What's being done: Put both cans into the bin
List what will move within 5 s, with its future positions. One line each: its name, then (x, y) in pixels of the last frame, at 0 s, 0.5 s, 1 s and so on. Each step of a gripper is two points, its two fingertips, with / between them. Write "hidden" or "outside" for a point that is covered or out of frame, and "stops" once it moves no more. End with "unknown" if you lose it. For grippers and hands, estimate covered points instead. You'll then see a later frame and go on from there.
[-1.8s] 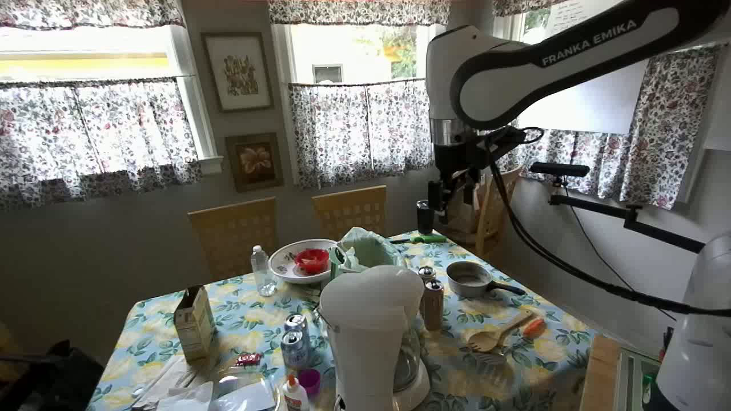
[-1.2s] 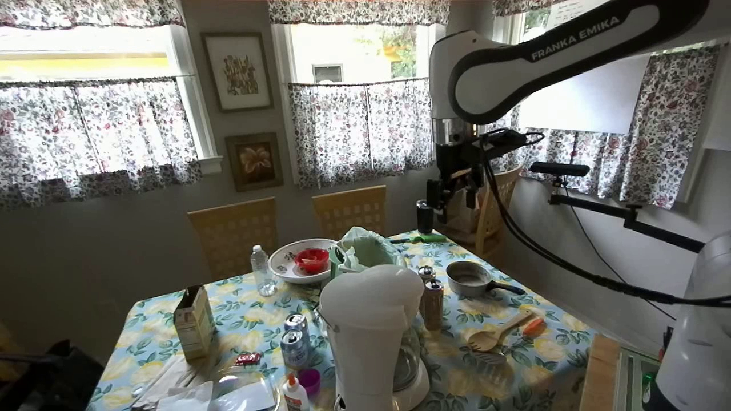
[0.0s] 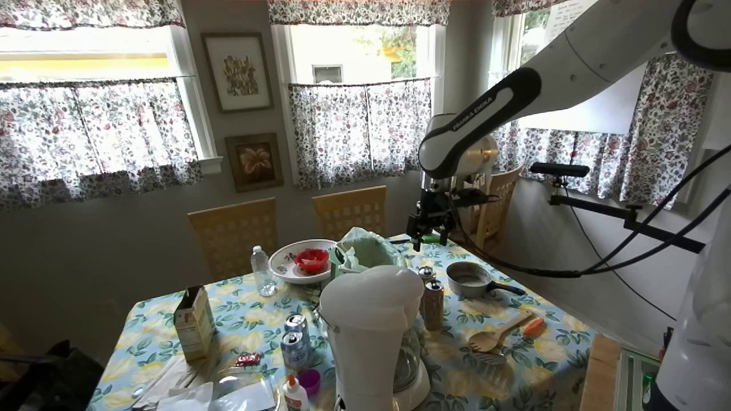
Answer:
gripper: (443, 244)/(418, 250) (446, 253)/(422, 259) (446, 253)/(422, 259) (444, 261)/(420, 268) (443, 269)/(421, 277) (441, 275)/(423, 281) (439, 276)/(424, 282) (438, 276)/(424, 281) (436, 277)/(425, 282) stops

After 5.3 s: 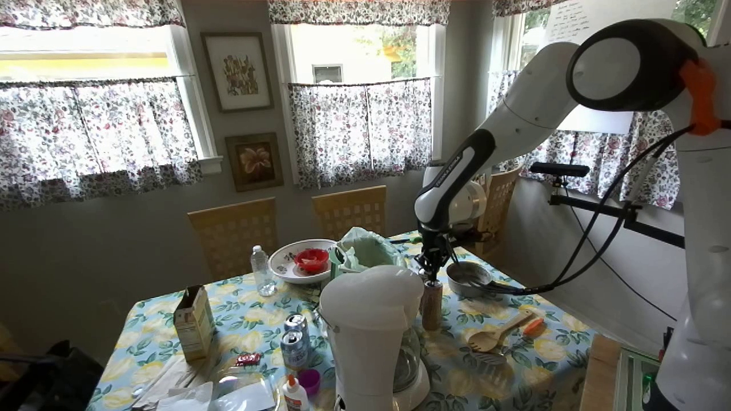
tall copper-brown can: (432, 305) (431, 297) (429, 290) (427, 280) (420, 262) (414, 250) (407, 240) (391, 234) (380, 243) (376, 257) (375, 270)
gripper: (433, 279)/(432, 279) (433, 279)/(433, 279) (430, 275)/(429, 275) (421, 256)/(421, 256) (416, 236)/(416, 237) (412, 227)/(412, 227) (407, 217)/(407, 217) (393, 205)/(392, 205) (382, 219)/(381, 219) (377, 235)/(376, 235) (376, 249)/(376, 249)

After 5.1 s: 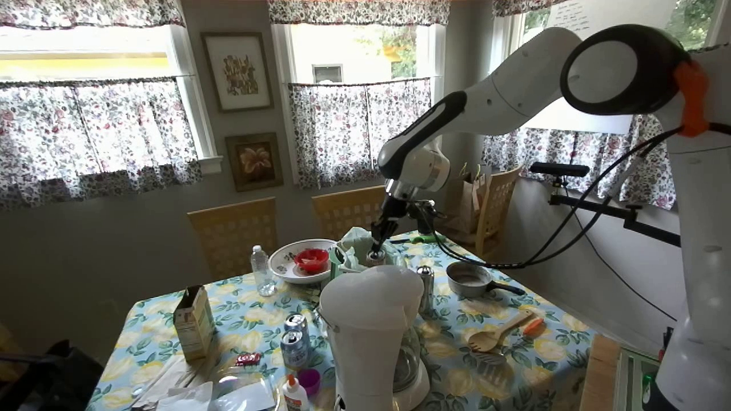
gripper: (376, 251)/(376, 251) (377, 261)/(377, 261) (381, 264)/(375, 265) (394, 255)/(379, 257) (427, 250)/(410, 254) (437, 246)/(422, 255) (434, 251)/(422, 262) (430, 258)/(422, 271) (426, 264)/(419, 275) (424, 269)/(422, 272) (424, 270)/(424, 270)

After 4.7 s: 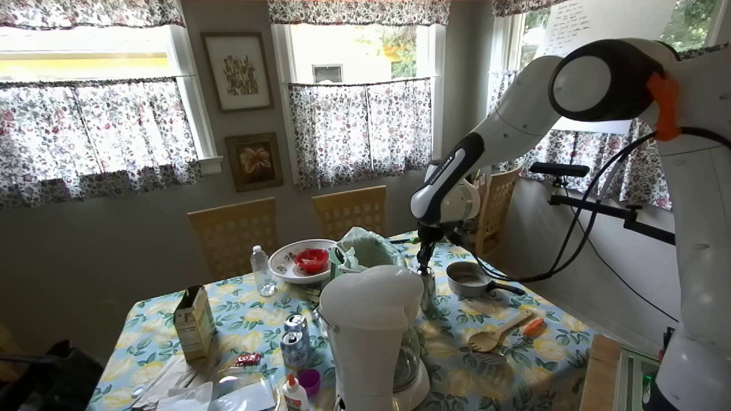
tall silver can: (426, 289) (424, 273) (422, 256) (412, 244) (397, 235) (385, 234) (379, 247) (376, 263) (376, 271) (376, 277) (376, 280)
gripper: (424, 270)/(424, 271) (423, 268)/(423, 268) (419, 244)/(419, 244) (417, 220)/(417, 220) (400, 212)/(400, 212) (385, 212)/(385, 213) (379, 231)/(379, 231) (377, 246)/(377, 246) (378, 253)/(378, 253) (378, 258)/(378, 258) (379, 257)/(376, 262)

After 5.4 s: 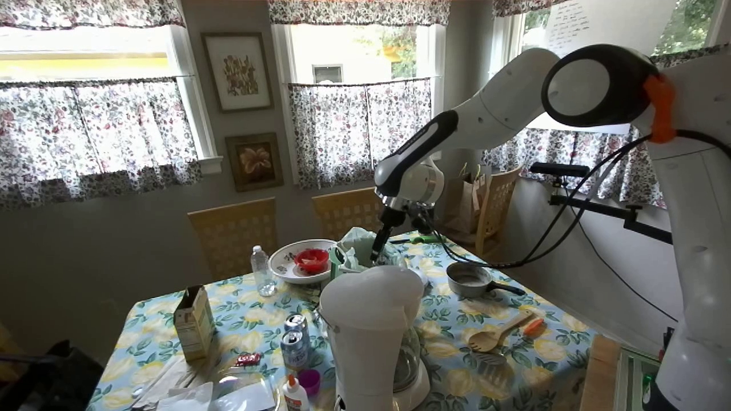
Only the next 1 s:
gripper: (380, 251)/(374, 260) (382, 239)/(374, 248) (401, 229)/(388, 237)

